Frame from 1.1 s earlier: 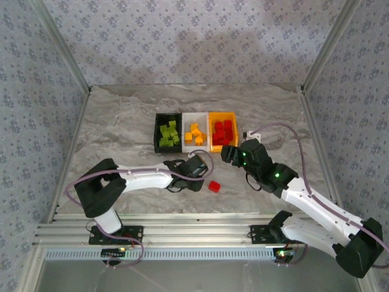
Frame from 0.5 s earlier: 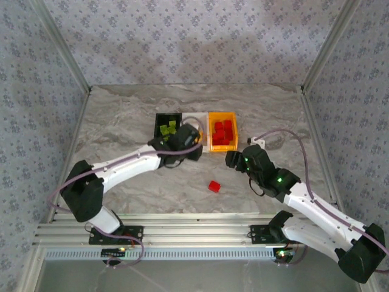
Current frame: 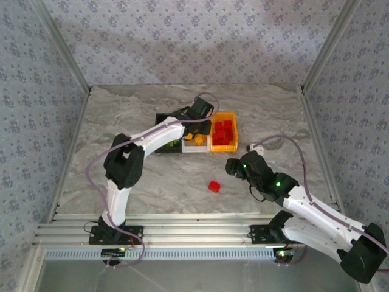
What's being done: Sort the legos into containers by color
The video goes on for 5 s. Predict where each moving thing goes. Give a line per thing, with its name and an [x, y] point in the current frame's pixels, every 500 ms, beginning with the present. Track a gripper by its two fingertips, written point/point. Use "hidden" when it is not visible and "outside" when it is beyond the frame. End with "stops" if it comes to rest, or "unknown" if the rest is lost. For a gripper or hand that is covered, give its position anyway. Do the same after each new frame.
red lego brick: [214, 186] [214, 186] hidden hidden [201, 209] [199, 217] hidden hidden hidden hidden hidden
robot's left gripper: [199, 126]/[206, 126] [196, 120]/[213, 121] [175, 152]/[195, 155] [158, 163]/[179, 163] [154, 165]/[175, 164] [146, 167]/[168, 166] [141, 168]/[162, 166] stops
robot's right gripper: [231, 162]/[248, 165] [222, 173]/[240, 173] [207, 185]/[224, 181] [207, 188]/[215, 185] [213, 140]/[219, 141] [197, 168]/[214, 164] [192, 217]/[207, 205] [197, 218]/[204, 212] [196, 195]/[201, 191] [218, 129]/[225, 129] [216, 124]/[234, 124]

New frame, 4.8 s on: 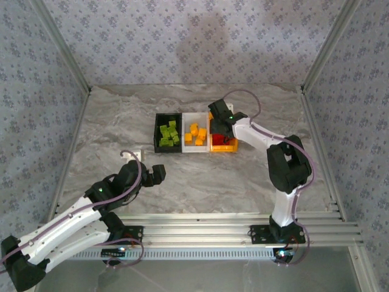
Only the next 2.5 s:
robot's left gripper: [139, 170]/[161, 167] [134, 157]/[157, 154] [105, 139]/[127, 133] [106, 143]/[127, 140] stops
robot's right gripper: [216, 127]/[232, 128] [221, 126]/[245, 128] [243, 134]/[267, 139] [247, 141]/[270, 143] [261, 136]/[284, 138] [261, 141]/[282, 143]

